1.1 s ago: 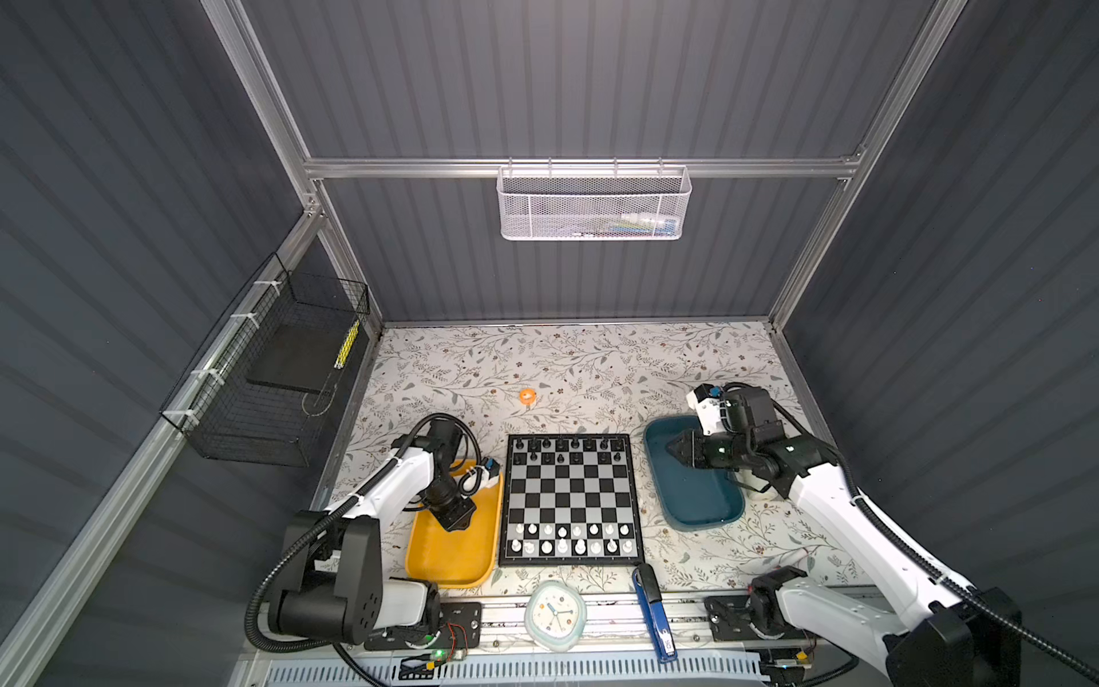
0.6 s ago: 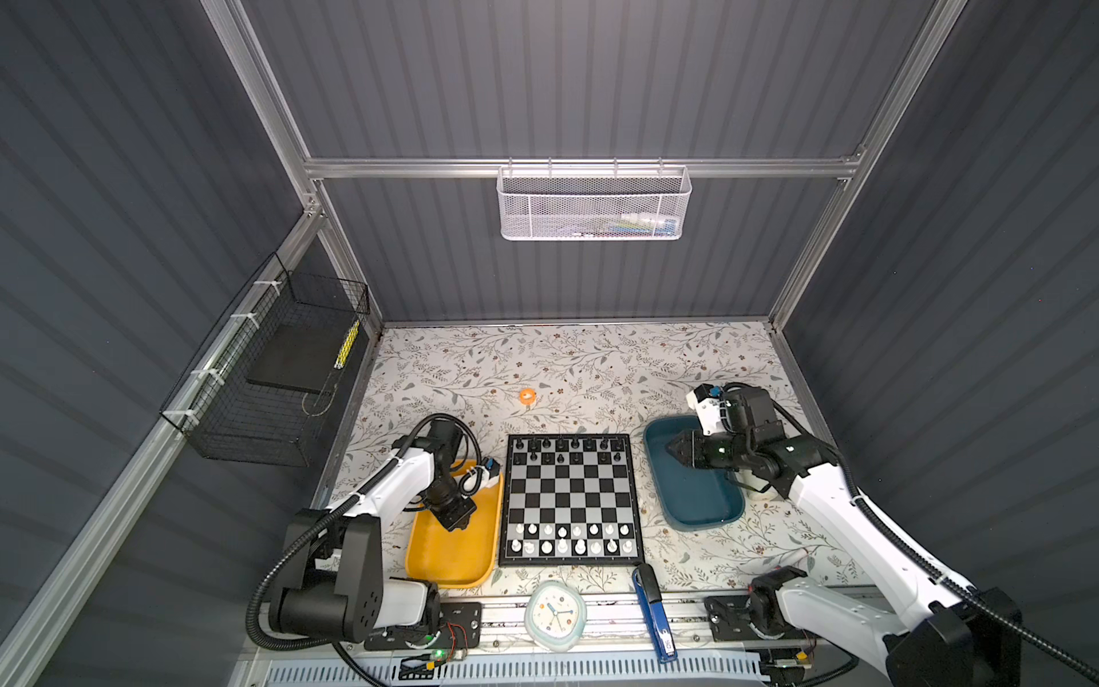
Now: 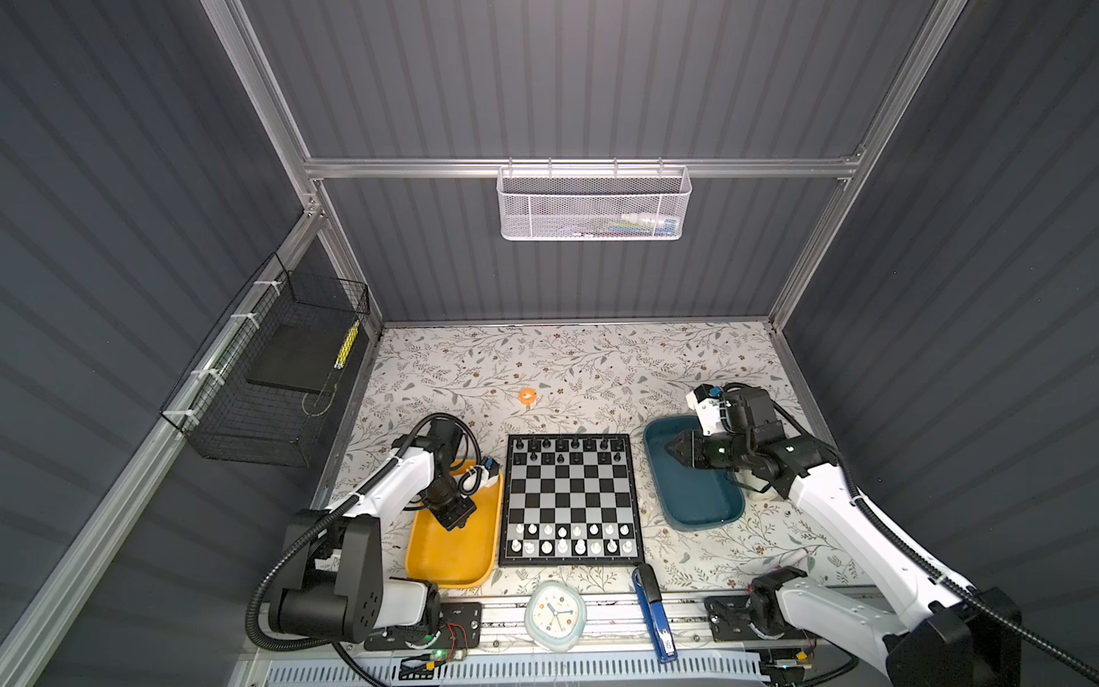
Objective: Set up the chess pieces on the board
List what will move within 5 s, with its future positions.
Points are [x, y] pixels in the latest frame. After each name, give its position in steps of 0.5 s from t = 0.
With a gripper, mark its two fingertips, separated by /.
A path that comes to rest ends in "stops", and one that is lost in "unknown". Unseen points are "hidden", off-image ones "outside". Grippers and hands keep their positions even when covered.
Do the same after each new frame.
robot's left gripper: [460, 521]/[462, 523] [458, 502]/[459, 504] [464, 474]/[466, 477] [501, 443]/[503, 446] [555, 438]/[557, 441] [587, 445]/[588, 449] [592, 446]/[593, 449] [590, 454]/[591, 457] stops

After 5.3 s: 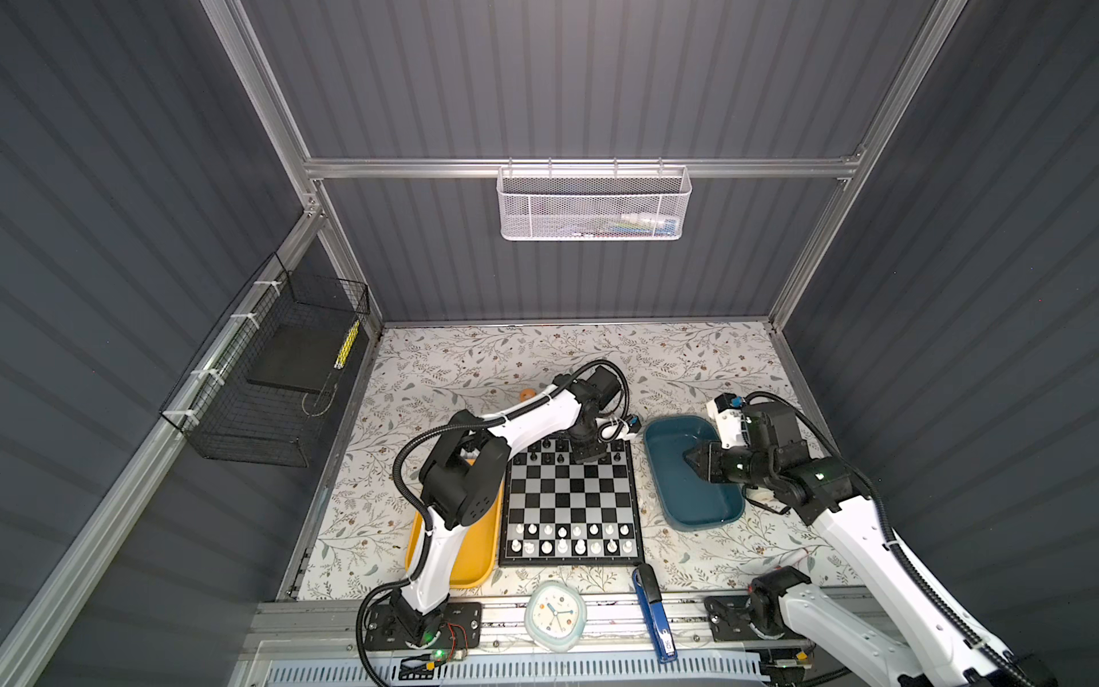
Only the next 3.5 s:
robot's left gripper: [592, 450]/[594, 459] [592, 446]/[595, 456] [584, 411]/[595, 446] [480, 355]/[514, 382] [433, 400]/[475, 410] [423, 419]/[464, 420] stops
robot's right gripper: [683, 455]/[694, 455] [683, 455]/[696, 455] [679, 422]/[721, 423] [700, 406]/[745, 403] [722, 424]/[764, 429] [727, 412]/[768, 417] [724, 416]/[764, 421] [722, 402]/[761, 407]

